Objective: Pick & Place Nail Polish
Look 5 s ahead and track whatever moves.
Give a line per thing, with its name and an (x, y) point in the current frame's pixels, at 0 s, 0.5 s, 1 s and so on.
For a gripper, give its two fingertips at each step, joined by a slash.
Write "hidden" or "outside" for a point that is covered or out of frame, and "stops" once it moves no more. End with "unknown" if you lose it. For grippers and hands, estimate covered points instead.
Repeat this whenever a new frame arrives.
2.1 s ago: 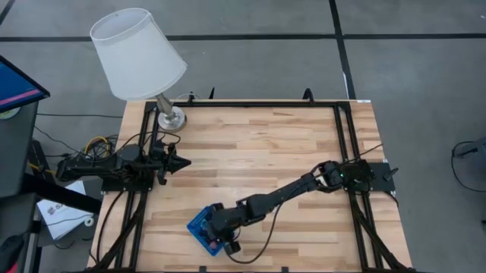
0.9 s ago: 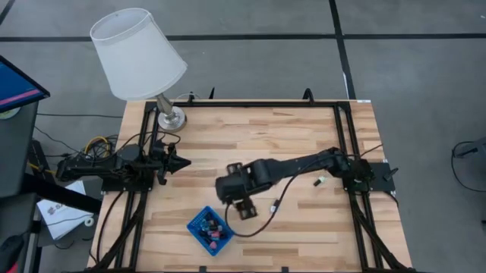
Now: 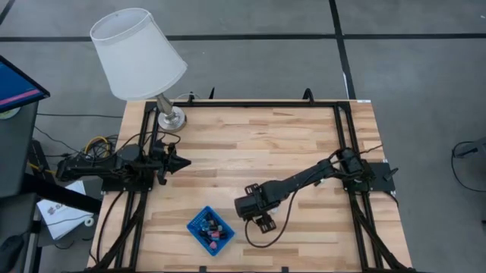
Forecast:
cream nail polish bottle: hidden hidden hidden hidden hidden (211, 233) hidden hidden (221, 236) stops
robot's right gripper: (257, 219)/(253, 206) (256, 216)/(253, 206) (256, 213)/(254, 208) (243, 196)/(243, 191) (212, 204)/(211, 198) (204, 232)/(203, 226) (217, 242)/(214, 237) (219, 240)/(216, 234) (224, 233)/(220, 221) (257, 203)/(255, 190) (279, 209)/(273, 199)

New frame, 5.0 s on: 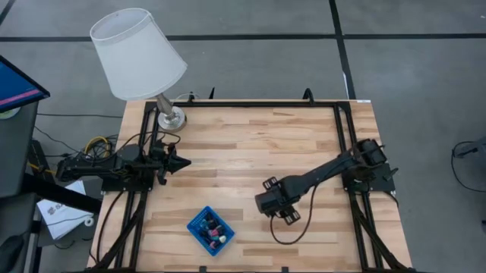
white nail polish bottle: hidden hidden hidden hidden (203, 206) (198, 221) (203, 221) stops
robot's right gripper: (279, 209)/(273, 199) (276, 212)/(271, 204) (271, 209)/(270, 207) (237, 200)/(237, 198) (203, 212)/(202, 209) (202, 222)/(201, 219) (209, 223)/(208, 220) (216, 221)/(214, 209) (256, 179)/(255, 166) (311, 167)/(322, 163) (317, 176)/(327, 177)

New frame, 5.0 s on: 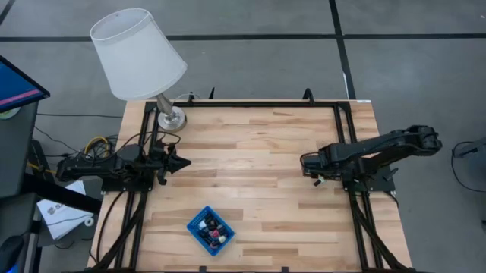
pale green nail polish bottle: (319, 181) (319, 181) hidden hidden hidden (207, 227) stops
robot's right gripper: (317, 176)/(327, 177) (316, 178)/(324, 180) (316, 178)/(321, 179) (283, 164)/(287, 164) (220, 197)/(222, 193) (210, 227)/(211, 221) (207, 218)/(206, 203) (299, 126)/(299, 117) (332, 129)/(332, 129) (317, 147)/(317, 147) (310, 156)/(310, 156)

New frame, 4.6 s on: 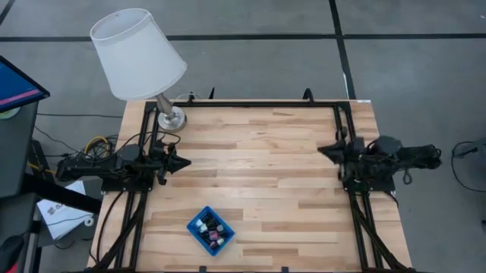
robot's right gripper: (317, 149)/(317, 149) (309, 159)/(309, 159) (306, 163)/(306, 163) stops

